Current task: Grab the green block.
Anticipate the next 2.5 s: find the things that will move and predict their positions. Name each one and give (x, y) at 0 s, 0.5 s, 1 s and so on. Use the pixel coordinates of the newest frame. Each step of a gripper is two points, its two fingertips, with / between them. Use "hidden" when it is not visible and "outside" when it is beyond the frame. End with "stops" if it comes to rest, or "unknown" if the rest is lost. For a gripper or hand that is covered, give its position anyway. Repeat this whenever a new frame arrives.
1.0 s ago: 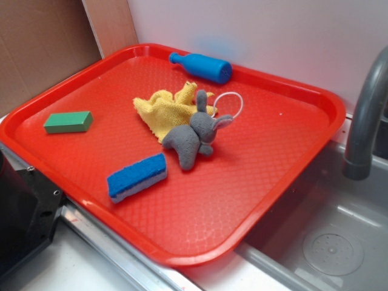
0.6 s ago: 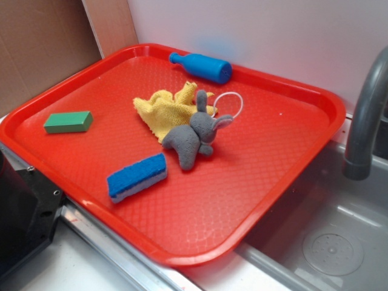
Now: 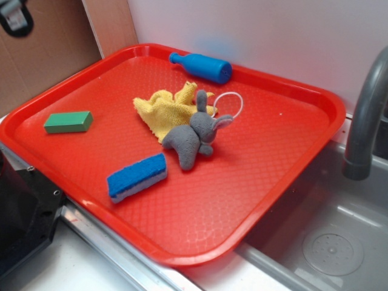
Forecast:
green block: (69, 122) (69, 122) (69, 122) (74, 118) (74, 118) (64, 99)
robot's right gripper: (17, 12)/(29, 28) (71, 63)/(58, 83) (76, 99)/(52, 118) (82, 113)/(66, 131) (81, 115)/(69, 131) (60, 88)/(59, 99)

